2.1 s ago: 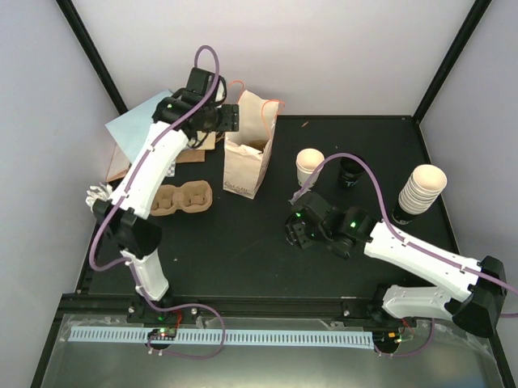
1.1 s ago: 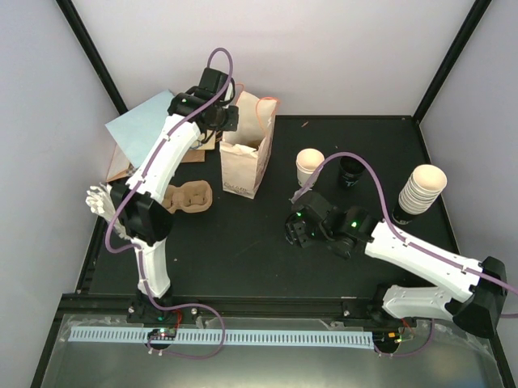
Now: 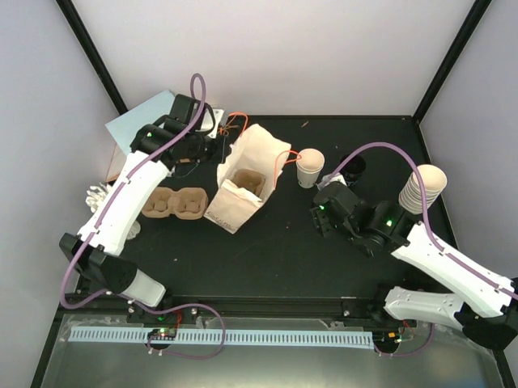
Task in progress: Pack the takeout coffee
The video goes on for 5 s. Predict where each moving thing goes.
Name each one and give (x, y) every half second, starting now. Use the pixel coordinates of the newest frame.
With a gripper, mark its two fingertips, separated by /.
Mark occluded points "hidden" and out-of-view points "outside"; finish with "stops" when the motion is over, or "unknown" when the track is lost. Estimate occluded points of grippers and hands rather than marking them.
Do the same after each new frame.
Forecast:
paper bag with orange handles: (248, 178) (259, 185) (265, 202) (264, 212) (259, 214) (255, 215) (256, 214) (259, 212) (262, 216) (266, 223) (268, 231)
black coffee cup with lid: (325, 217) (336, 217) (346, 215) (344, 213) (318, 205) (292, 197) (288, 203) (287, 210) (291, 221) (292, 236) (283, 247)
black coffee cup with lid: hidden (252, 211) (257, 228) (256, 236) (250, 235) (244, 233) (245, 232) (247, 230) (249, 231) (251, 231) (251, 235)
brown pulp cup carrier: (245, 189) (259, 197) (266, 214) (266, 223) (260, 222) (254, 220) (255, 219) (258, 217) (262, 219) (265, 219) (266, 222)
robot's left gripper: (229, 152)/(229, 152) (241, 157)/(241, 157) (246, 179)/(246, 179) (244, 189)/(244, 189) (248, 193)/(248, 193) (251, 191)/(251, 191) (251, 191)/(251, 191) (251, 188)/(251, 188) (252, 186)/(252, 186) (259, 189)/(259, 189) (262, 204)/(262, 204)
robot's right gripper: (315, 212)/(339, 204) (328, 210)/(353, 203) (339, 208)/(364, 202) (341, 198)/(367, 190) (321, 189)/(343, 175) (293, 204)/(309, 185) (289, 210)/(303, 190) (290, 219)/(304, 200) (294, 228)/(307, 210) (294, 242)/(307, 224) (284, 257)/(297, 236)

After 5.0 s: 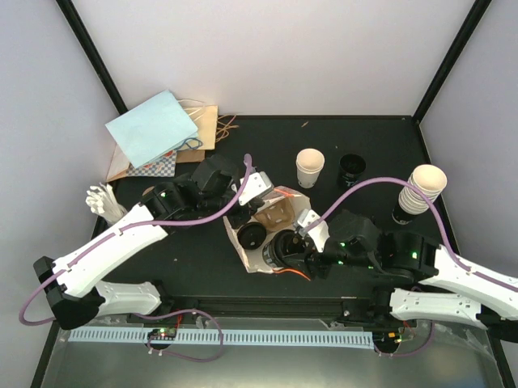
paper bag with orange handles: (269, 230) (266, 230) (264, 229) (268, 226) (277, 222) (283, 232) (280, 230) (280, 230) (281, 230) (288, 234) (295, 236)
black coffee cup with lid: (283, 249) (281, 232) (278, 223) (283, 216) (294, 198) (292, 201) (289, 202) (289, 202) (288, 202) (282, 200) (279, 200)
black coffee cup with lid: (252, 235) (249, 235) (250, 234) (256, 236) (272, 240) (283, 254) (279, 251) (279, 251) (281, 252) (290, 253) (300, 250)
brown pulp cup carrier: (266, 222) (264, 222) (264, 222) (267, 223) (278, 227) (287, 239) (284, 236) (284, 236) (285, 236) (288, 237) (291, 236)
robot's left gripper: (262, 203)/(262, 203) (262, 203)/(262, 203) (262, 200)/(262, 200) (263, 198)/(263, 198) (265, 192)/(265, 192) (259, 210)/(262, 208) (244, 207)/(263, 202) (223, 215)/(233, 214) (237, 241)/(245, 240) (254, 261)/(261, 260) (268, 265)/(275, 264)
robot's right gripper: (285, 258)/(296, 237) (269, 238)/(286, 220) (271, 232)/(291, 220) (278, 225)/(300, 217) (287, 196)/(310, 189) (284, 201)/(305, 190) (282, 203)/(303, 192) (283, 203)/(304, 192) (283, 202)/(305, 192) (274, 199)/(295, 189) (270, 198)/(291, 186)

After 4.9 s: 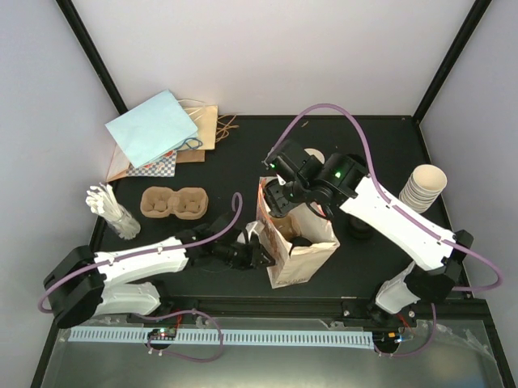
paper bag with orange handles: (294, 235) (300, 238) (301, 238) (301, 238) (299, 238) (299, 236) (299, 231) (300, 227) stops
black coffee cup with lid: (278, 199) (280, 206) (283, 211) (284, 212) (283, 215) (284, 217) (289, 219) (293, 220) (293, 219) (293, 218) (295, 214)
black coffee cup with lid: (299, 250) (308, 248) (312, 249) (311, 249) (310, 249) (311, 248) (314, 246) (316, 245) stops
robot's left gripper: (267, 264)/(274, 263) (278, 268)/(284, 267) (277, 262)/(285, 261) (259, 276)/(260, 276) (278, 277)/(278, 277) (295, 273)/(296, 273) (274, 269)/(276, 269) (230, 238)/(234, 237) (225, 182)/(245, 189) (263, 164)/(279, 179) (275, 174)/(286, 187)
robot's right gripper: (270, 198)/(290, 187) (269, 210)/(289, 197) (274, 214)/(294, 202) (276, 215)/(295, 202) (274, 216)/(294, 204) (276, 225)/(295, 212) (281, 222)/(300, 209) (287, 226)/(305, 212) (286, 226)/(303, 210) (286, 223)/(303, 208) (289, 219)/(307, 204)

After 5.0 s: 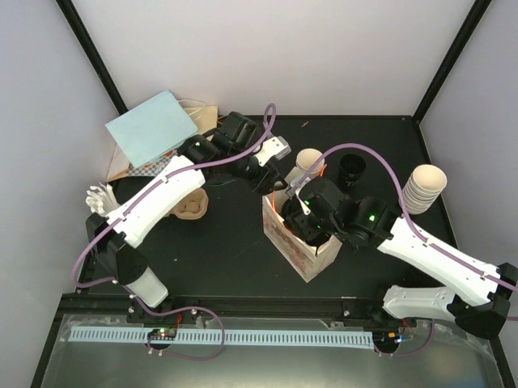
paper bag with orange handles: (301, 226) (301, 226) (286, 222) (273, 229) (262, 243) (264, 249) (261, 248) (267, 239) (276, 217) (275, 210) (271, 221)
black coffee cup with lid: (295, 214) (295, 213) (279, 217) hidden hidden hidden hidden hidden hidden hidden hidden
black coffee cup with lid: (316, 242) (316, 242) hidden hidden hidden (287, 247) (287, 247) hidden hidden hidden (288, 222)
robot's left gripper: (275, 174)/(286, 187) (280, 181)/(281, 181) (266, 176)/(266, 176) (241, 192)/(241, 192) (232, 212)/(232, 212) (232, 226)/(232, 226) (225, 222)/(225, 222) (231, 214)/(231, 214) (240, 191)/(240, 191) (236, 195)/(236, 196) (217, 203)/(231, 205)
robot's right gripper: (289, 219)/(307, 204) (290, 217)/(308, 203) (281, 214)/(298, 197) (257, 247)/(269, 225) (254, 262)/(265, 239) (259, 259)/(269, 236) (257, 257)/(269, 234) (262, 239)/(276, 219) (271, 211)/(285, 192) (262, 221)/(274, 201) (258, 235)/(269, 213)

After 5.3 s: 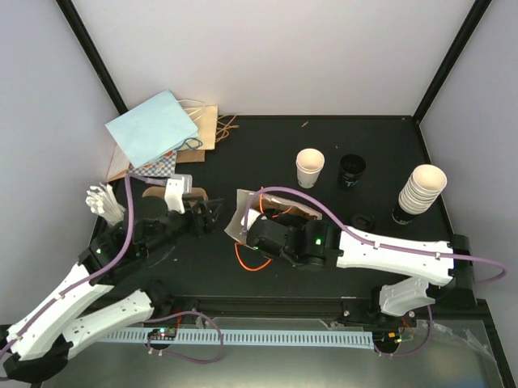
paper bag with orange handles: (273, 223) (274, 227) (275, 231) (276, 234) (277, 233) (277, 233) (277, 234) (279, 236) (280, 238) stops
black coffee cup with lid: (292, 226) (294, 231) (296, 236) (297, 239) (297, 239) (297, 239) hidden hidden hidden hidden hidden
robot's left gripper: (203, 199)/(224, 201) (179, 173)/(208, 167) (212, 178)/(235, 172) (238, 185)/(257, 180) (249, 189)/(266, 183) (257, 192)/(272, 187) (259, 199)/(273, 194) (260, 202)/(274, 198) stops
robot's right gripper: (264, 237)/(275, 216) (267, 243)/(277, 221) (269, 258)/(277, 235) (272, 256)/(280, 233) (268, 253)/(276, 231) (267, 254)/(273, 231) (266, 252)/(270, 229) (262, 250)/(267, 228) (258, 249)/(263, 227) (254, 250)/(258, 229) (255, 244)/(259, 224)

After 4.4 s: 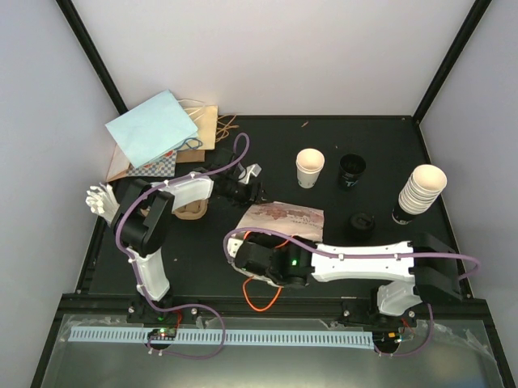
paper bag with orange handles: (277, 243) (277, 240) (279, 236) (286, 230) (292, 219) (294, 212) stops
robot's left gripper: (261, 205)/(273, 201) (262, 205)/(273, 202) (262, 203)/(273, 200) (263, 198)/(274, 195) (267, 175)/(279, 171) (241, 183)/(259, 180) (212, 212)/(229, 213) (218, 223)/(234, 227) (226, 221)/(241, 228) (237, 219)/(246, 224) (243, 217)/(243, 217)
robot's right gripper: (254, 250)/(258, 229) (254, 245)/(258, 225) (260, 239)/(264, 220) (266, 235)/(270, 217) (273, 224)/(278, 206) (277, 219)/(283, 202) stops

